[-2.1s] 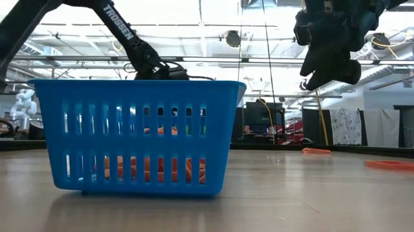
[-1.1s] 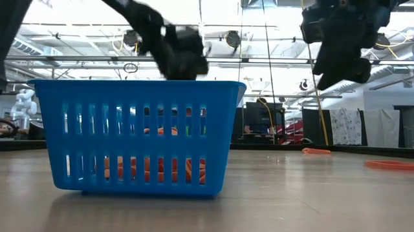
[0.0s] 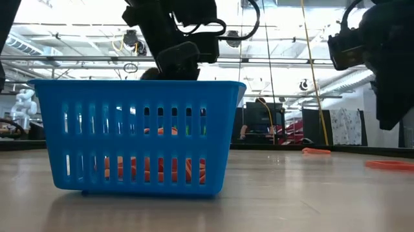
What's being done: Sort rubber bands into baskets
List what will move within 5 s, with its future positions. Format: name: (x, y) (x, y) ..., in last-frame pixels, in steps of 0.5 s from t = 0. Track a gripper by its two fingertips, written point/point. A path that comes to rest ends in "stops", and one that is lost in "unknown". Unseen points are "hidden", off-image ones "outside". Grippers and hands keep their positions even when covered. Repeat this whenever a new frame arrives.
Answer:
orange rubber band: (391, 165) (391, 165) (390, 159) (356, 64) (307, 24) (265, 9) (258, 3) (240, 17) (216, 64) hidden (183, 57)
robot's left gripper: (199, 118)/(200, 117) (212, 94)/(215, 90) (212, 79)/(214, 70) (240, 34)/(242, 18) outside outside outside (257, 5)/(257, 5) (213, 83)/(213, 83) (203, 106)/(203, 106) (203, 77)/(203, 77)
robot's right gripper: (383, 121)/(386, 130) (389, 150)/(393, 154) (409, 170)/(409, 170) (344, 64)/(344, 64) outside outside outside outside (265, 61)/(270, 72) (267, 61)/(274, 77) (268, 60)/(274, 77)

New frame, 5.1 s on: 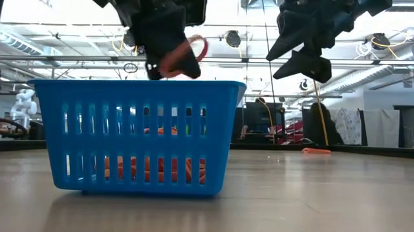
orange rubber band: (183, 57) (176, 93) (168, 129) (167, 137) stops
orange rubber band: hidden hidden hidden hidden hidden hidden hidden hidden (160, 66) (135, 122) (124, 168)
green plastic basket: (193, 140) (193, 140) (193, 140) (193, 140) (193, 140) (203, 141) (209, 141) stops
robot's left gripper: (198, 75)/(198, 75) (189, 101)/(191, 91) (154, 98)/(154, 82) (199, 94)/(204, 86) (202, 121)/(212, 112) (203, 138)/(214, 130) (215, 132)/(221, 127) (219, 110)/(220, 110) (177, 45)/(177, 44) (153, 86)/(156, 80) (149, 56)/(154, 37)
robot's right gripper: (268, 61)/(274, 77) (274, 62)/(277, 78) (276, 65)/(279, 80) (274, 64)/(278, 80) (277, 68)/(282, 84) (282, 73)/(286, 88) (284, 75)/(288, 90) (284, 75)/(289, 90) (283, 74)/(288, 89) (285, 70)/(286, 85) (284, 70)/(287, 85)

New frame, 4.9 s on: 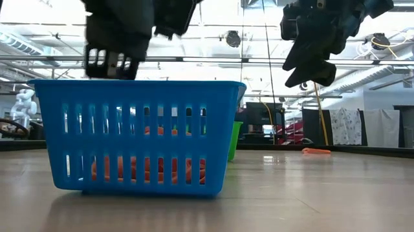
orange rubber band: (316, 151) (316, 151) (316, 151) (316, 151) (316, 151) (316, 151) (316, 151) (316, 151) (316, 151) (315, 147) (306, 125)
orange rubber band: hidden hidden hidden hidden hidden hidden hidden (160, 79) (164, 94) (167, 108) (171, 119)
robot's left gripper: (139, 60)/(144, 38) (150, 66)/(152, 61) (116, 118)/(119, 117) (112, 144)/(114, 145) (114, 150)/(117, 150) (116, 149)/(117, 149) (148, 109)/(148, 109) (184, 48)/(184, 48) (194, 64)/(194, 64) (173, 84)/(184, 68) (192, 24)/outside
robot's right gripper: (285, 70)/(287, 85) (281, 69)/(287, 86) (264, 58)/(273, 76) (262, 58)/(272, 76) (262, 58)/(272, 76) (262, 58)/(272, 76) (266, 54)/(275, 73) (305, 94)/(313, 101) (317, 133)/(320, 131) (314, 148)/(315, 145) (317, 155)/(318, 154)

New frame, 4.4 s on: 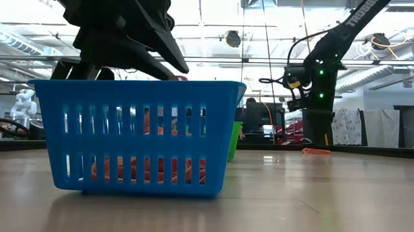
orange rubber band: (316, 151) (307, 129) (298, 108) (288, 68) hidden hidden hidden hidden (156, 29) (149, 82) (141, 135)
orange rubber band: (166, 106) (170, 117) (174, 128) (177, 137) stops
robot's left gripper: (177, 81)/(183, 71) (180, 57)/(196, 27) outside (193, 10)/outside outside outside outside outside (164, 11)/(164, 10) (169, 61)/(170, 53) (157, 64)/(160, 40)
robot's right gripper: (315, 146)/(316, 143) (317, 155)/(319, 153) (306, 142)/(306, 142) (286, 77)/(286, 77) outside outside outside outside/(250, 12) (280, 23)/(276, 54) (274, 35)/(271, 61) (258, 68)/(262, 87)

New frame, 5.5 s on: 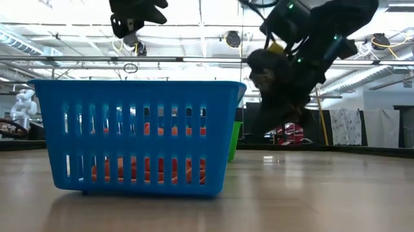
robot's left gripper: (166, 21)/(166, 6) (160, 26)/(159, 13) outside outside outside (109, 27)/(108, 17) (115, 55)/(114, 45) (114, 72)/(113, 63) (115, 76)/(115, 68) stops
robot's right gripper: (252, 132)/(252, 132) (230, 133)/(230, 133) (238, 110)/(238, 110) (234, 3)/(234, 3) outside (301, 29)/(301, 29) (317, 60)/(317, 60) (323, 80)/(323, 80) (326, 90)/(326, 90) stops

